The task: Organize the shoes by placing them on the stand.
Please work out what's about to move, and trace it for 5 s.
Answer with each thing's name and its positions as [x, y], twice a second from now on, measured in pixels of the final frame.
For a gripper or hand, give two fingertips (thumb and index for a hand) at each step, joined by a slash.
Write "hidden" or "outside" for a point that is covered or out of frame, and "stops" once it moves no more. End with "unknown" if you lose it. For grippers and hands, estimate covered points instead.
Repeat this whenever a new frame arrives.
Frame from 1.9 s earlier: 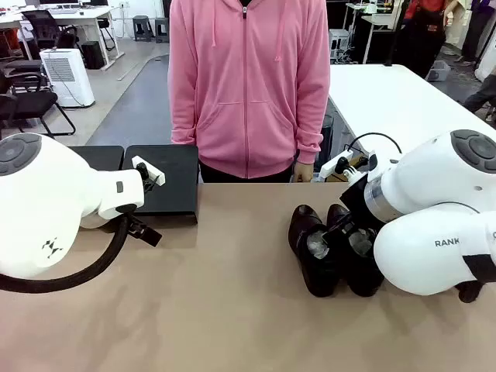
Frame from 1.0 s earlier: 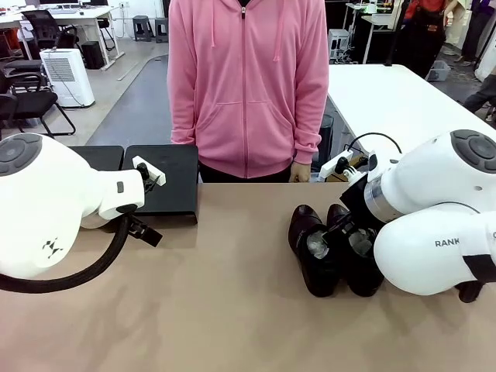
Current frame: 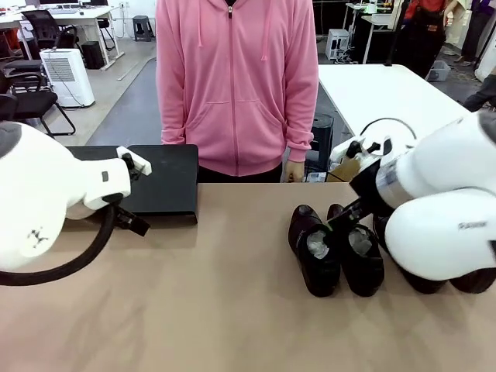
black leather shoe: [412, 249] [412, 249] [412, 249] [412, 249] [410, 245] [404, 237] [346, 140] [266, 107] [260, 100] [260, 105] [263, 105]
brown wooden shoe brush: hidden hidden hidden hidden hidden hidden hidden hidden [206, 133] [253, 85] [247, 88]
hand on the left: [180, 164]/[174, 173] [182, 164]/[177, 173] [183, 164]/[178, 173] [184, 163]/[178, 171] [183, 161]/[177, 169] [180, 159]/[175, 168] [175, 163]/[170, 171] [160, 164]/[155, 173] [209, 126]/[211, 140] [267, 71]/[260, 84] [259, 73]/[250, 88]
hand on the right: [286, 181]/[293, 186] [288, 181]/[295, 186] [293, 179]/[300, 183] [339, 202]/[364, 202] [382, 224]/[424, 221] [379, 222]/[423, 217] [325, 136]/[353, 133] [261, 127]/[270, 121] [255, 119]/[264, 115] [260, 122]/[268, 119] [263, 122]/[270, 118]
robot's left gripper: [144, 230]/[115, 213] [104, 198]/[74, 188] [59, 181]/[28, 174] [59, 190]/[31, 184] [22, 168]/outside [19, 169]/outside stops
robot's right gripper: [359, 204]/[331, 222] [410, 170]/[382, 185] [445, 161]/[419, 172] [456, 166]/[432, 175] outside/[482, 155] outside/[484, 154] outside/[484, 153] [491, 158]/[466, 163] [420, 177]/[383, 185] [410, 180]/[371, 187] [374, 215]/[333, 222]

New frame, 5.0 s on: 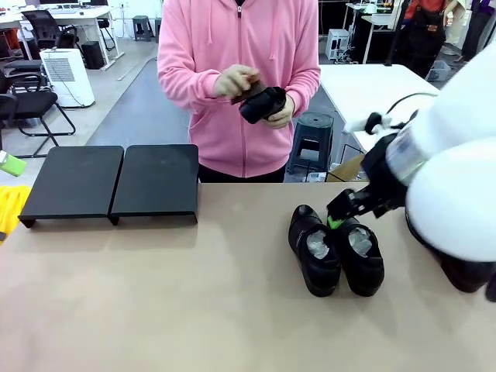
black leather shoe: [315, 250] [315, 250] [315, 250] [315, 250] [315, 250] [314, 250] [305, 247] [281, 235] [281, 239] [242, 260] [209, 274]
black leather shoe: [263, 105] [265, 100] [267, 95] [267, 105] [266, 115] [262, 121] [260, 125] [262, 114] [275, 95] [268, 98] [277, 100]
brown wooden shoe brush: [247, 88] [246, 89] [255, 80] [251, 92] [247, 105] [245, 116] [242, 120] [236, 110] [253, 85] [256, 86] [260, 81]
hand on the left: [259, 73]/[250, 88] [254, 75]/[245, 90] [266, 66]/[260, 81] [262, 83]/[254, 95] [259, 99]/[248, 109] [254, 117]/[239, 124] [253, 120]/[239, 129] [245, 106]/[236, 120] [255, 75]/[253, 91] [262, 73]/[256, 91] [273, 67]/[266, 82]
hand on the right: [263, 122]/[270, 118] [264, 119]/[270, 115] [266, 117]/[275, 111] [269, 108]/[275, 112] [273, 98]/[274, 113] [270, 102]/[274, 119] [270, 105]/[274, 122] [275, 97]/[275, 119] [289, 73]/[282, 115] [286, 77]/[275, 116] [291, 81]/[285, 112]
robot's right gripper: [374, 215]/[333, 222] [359, 231]/[324, 233] [348, 236]/[328, 235] [343, 243]/[324, 242] [339, 251]/[320, 250] [332, 254]/[321, 253] [327, 253]/[326, 253] [294, 238]/[292, 238] [298, 243]/[297, 243] [262, 266]/[261, 266] [224, 281]/[223, 281]

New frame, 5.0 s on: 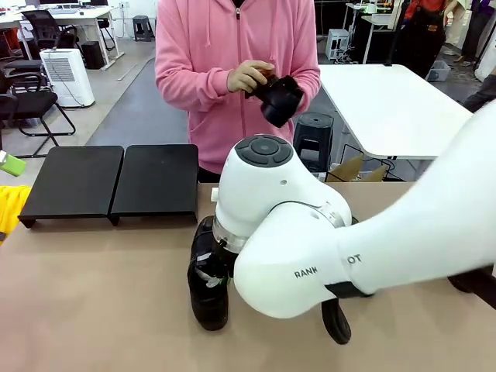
black leather shoe: [277, 100] [286, 96] [294, 92] [301, 91] [310, 89] [305, 92] [301, 95] [300, 96] [304, 93] [298, 88] [293, 87]
brown wooden shoe brush: [260, 81] [259, 83] [259, 84] [257, 85] [253, 90] [260, 90] [267, 89] [270, 90] [266, 93] [265, 88] [265, 88]
hand on the left: [273, 67]/[266, 82] [267, 72]/[262, 87] [262, 76]/[259, 92] [259, 83]/[258, 97] [256, 90]/[254, 101] [266, 84]/[262, 96] [277, 77]/[270, 90] [281, 75]/[273, 89] [276, 79]/[270, 94] [273, 81]/[270, 95] [270, 83]/[270, 97]
hand on the right: [291, 81]/[285, 112] [290, 81]/[279, 114] [289, 81]/[274, 116] [292, 80]/[276, 113] [300, 79]/[288, 115] [306, 81]/[292, 118] [312, 83]/[297, 120] [313, 83]/[299, 120] [307, 82]/[295, 114] [297, 82]/[286, 108] [292, 82]/[280, 105]
robot's left gripper: [20, 171]/outside [20, 171]/outside [20, 171]/outside [20, 171]/outside [22, 171]/outside [89, 205]/[55, 201] [101, 207]/[65, 203] [173, 235]/[126, 235] [230, 247]/[179, 253] [242, 253]/[197, 262] [247, 261]/[205, 271]
robot's right gripper: [224, 281]/[223, 281] [223, 278]/[209, 276] [239, 279]/[205, 273] [242, 280]/[201, 274] [246, 277]/[204, 269] [311, 244]/[267, 229] [313, 249]/[268, 233] [372, 213]/[328, 190] [402, 222]/[359, 192] stops

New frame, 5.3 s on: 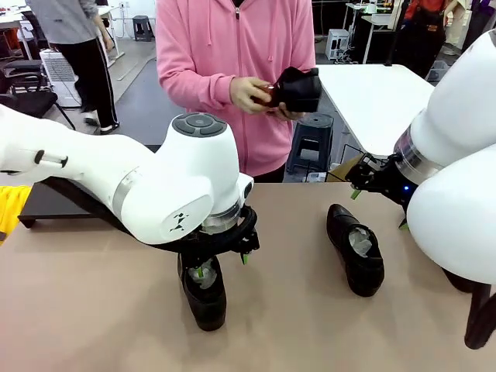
black leather shoe: [201, 278] [201, 278] [201, 278] [202, 278] [202, 278] [173, 244] [111, 193] [91, 176] [86, 169] [76, 158] [73, 155]
black leather shoe: [294, 90] [289, 96] [284, 102] [288, 100] [309, 100] [295, 108] [296, 110] [340, 152] [390, 219] hidden hidden
brown wooden shoe brush: [263, 94] [272, 84] [281, 75] [276, 74] [232, 99] [208, 113] [210, 119] [223, 124] [233, 128] [241, 129] [241, 129]
hand on the left: [269, 84]/[270, 99] [281, 72]/[277, 86] [293, 60]/[285, 74] [288, 60]/[284, 74] [237, 93]/[234, 107] [211, 102]/[209, 118] [213, 108]/[213, 124] [227, 115]/[226, 131] [238, 119]/[233, 135] [245, 120]/[240, 137] [246, 120]/[242, 137]
hand on the right: [293, 82]/[281, 106] [301, 82]/[288, 113] [310, 81]/[295, 119] [308, 80]/[295, 117] [308, 79]/[290, 118] [299, 82]/[277, 116] [290, 91]/[291, 109] [329, 133]/[352, 137] [376, 195]/[405, 193] [392, 220]/[423, 217] [375, 201]/[398, 197]
robot's left gripper: [244, 260]/[203, 270] [242, 262]/[203, 270] [243, 267]/[210, 273] [227, 272]/[215, 274] [221, 273]/[219, 273] [211, 256]/[209, 256] [122, 181]/[120, 181] [111, 177]/[108, 177] [96, 168]/[94, 168] [90, 156]/[88, 155] [84, 150]/[82, 149]
robot's right gripper: [401, 224]/[357, 195] [401, 224]/[357, 195] [401, 224]/[357, 195] [401, 224]/[357, 195] [401, 224]/[357, 195] [401, 224]/[357, 195] [401, 224]/[357, 195] [401, 224]/[357, 195] [401, 224]/[357, 194] [385, 247]/[338, 219] [371, 283]/[317, 260]

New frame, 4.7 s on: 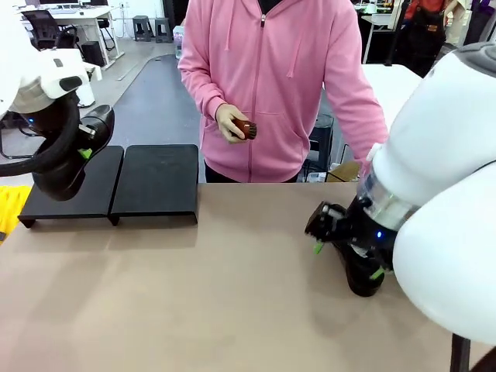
black leather shoe: [74, 154] [73, 156] [59, 157] [53, 158] [55, 160] [58, 167] [60, 173] stops
black leather shoe: hidden hidden hidden hidden hidden hidden hidden [290, 117] [268, 107] [258, 100] [262, 97]
brown wooden shoe brush: [243, 129] [240, 129] [232, 131] [228, 129] [234, 129] [238, 131] [240, 132] [222, 127] [215, 120] [248, 81] [254, 79]
hand on the left: [248, 120]/[243, 137] [244, 119]/[241, 137] [236, 122]/[236, 138] [232, 119]/[231, 137] [238, 121]/[234, 138] [243, 123]/[238, 140] [244, 122]/[243, 140] [226, 117]/[226, 134] [219, 111]/[217, 127] [254, 66]/[249, 81] [262, 65]/[255, 79]
hand on the right: [394, 221]/[425, 219] [363, 188]/[379, 182] [298, 174]/[305, 175] [329, 163]/[339, 160] [397, 197]/[422, 194] [425, 212]/[457, 209] [409, 167]/[439, 164] [279, 105]/[284, 136] [261, 128]/[272, 125] [263, 122]/[272, 114] [265, 121]/[275, 112]
robot's left gripper: [87, 153]/[85, 153] [85, 153]/[83, 152] [75, 154]/[73, 154] [68, 158]/[66, 158] [65, 157]/[63, 157] [69, 165]/[67, 165] [76, 170]/[61, 168] [80, 162]/[48, 158] [84, 167]/[49, 163] [83, 162]/[48, 157] [88, 132]/[48, 125]
robot's right gripper: [372, 271]/[320, 246] [372, 280]/[319, 256] stops

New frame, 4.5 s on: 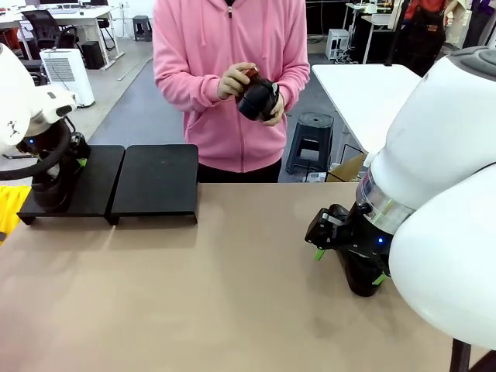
black leather shoe: [356, 250] [356, 250] [356, 250] [356, 250] [356, 250] [356, 250] [356, 250] [356, 250] [356, 250] [353, 249] [348, 245]
black leather shoe: [258, 100] [262, 97] [266, 95] [270, 92] [274, 90] [274, 95] [273, 102] [272, 107] [270, 112] stops
brown wooden shoe brush: [248, 81] [254, 79] [259, 76] [265, 74] [259, 75] [252, 75] [245, 76] [247, 84] [253, 94] [254, 100] [250, 101]
hand on the left: [254, 66]/[249, 81] [262, 65]/[255, 79] [269, 64]/[262, 77] [277, 63]/[268, 74] [265, 61]/[258, 77] [258, 64]/[250, 80] [252, 68]/[243, 83] [256, 77]/[245, 90] [263, 86]/[251, 98] [266, 93]/[252, 103] [261, 95]/[248, 105]
hand on the right: [263, 122]/[272, 114] [265, 121]/[275, 112] [268, 120]/[278, 110] [270, 119]/[281, 108] [267, 117]/[279, 107] [273, 107]/[285, 107] [283, 95]/[294, 106] [284, 92]/[291, 104] [284, 91]/[286, 102] stops
robot's left gripper: [83, 162]/[48, 157] [88, 132]/[48, 125] [130, 190]/[102, 176] [128, 208]/[104, 193] [137, 230]/[111, 217] [133, 237]/[106, 224] stops
robot's right gripper: [373, 278]/[320, 255] [373, 278]/[320, 255] [373, 278]/[320, 255] [373, 278]/[320, 255] [377, 277]/[324, 253] [402, 253]/[352, 238] [381, 249]/[336, 244] [367, 250]/[325, 244] [359, 252]/[319, 250] [352, 251]/[328, 251] [345, 255]/[340, 255]

